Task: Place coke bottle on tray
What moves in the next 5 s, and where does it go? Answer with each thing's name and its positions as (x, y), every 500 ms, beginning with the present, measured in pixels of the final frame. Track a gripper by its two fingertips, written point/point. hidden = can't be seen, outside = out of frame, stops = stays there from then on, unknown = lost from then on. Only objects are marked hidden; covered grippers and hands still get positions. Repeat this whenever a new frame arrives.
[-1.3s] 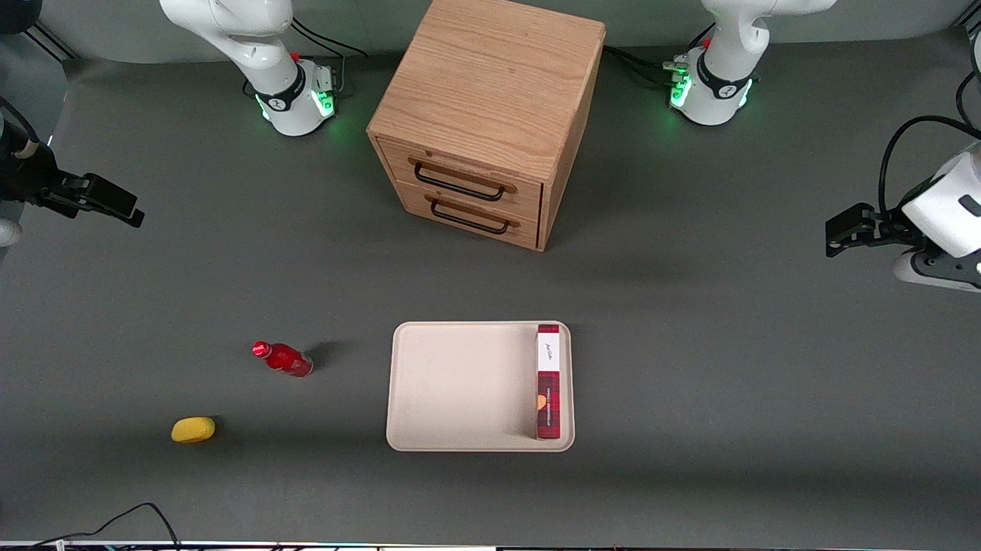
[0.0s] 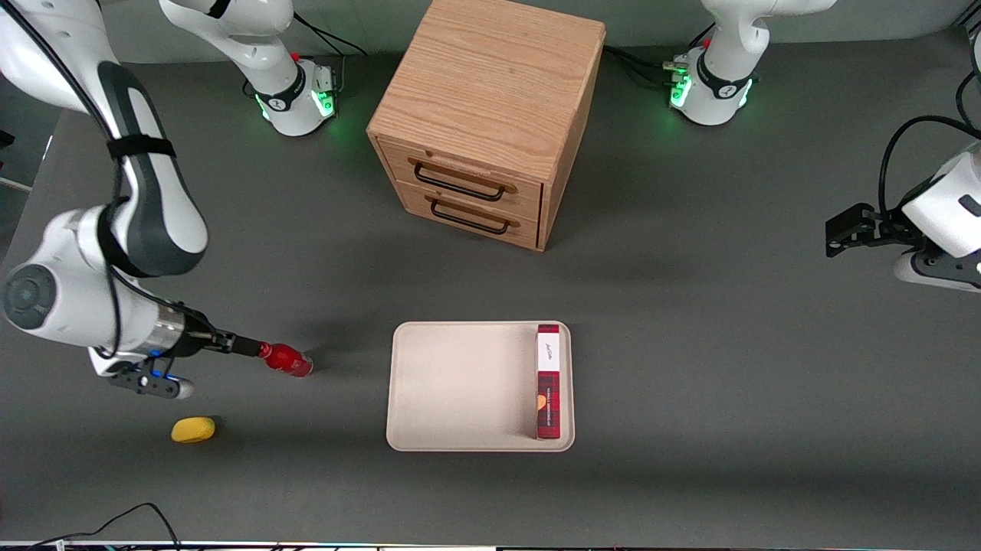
red coke bottle: (284, 360) (284, 360) (283, 359) (259, 340) (273, 343) (340, 388) (382, 409) (393, 410) stops
gripper: (216, 340)/(257, 350) (251, 353)/(288, 365) (266, 351)/(285, 356) (236, 339)/(258, 343) (220, 323)/(245, 328) (330, 391)/(348, 403) (365, 400)/(381, 413) (371, 402)/(387, 415) (352, 396)/(384, 422) (186, 311)/(240, 327) (89, 251)/(143, 258)

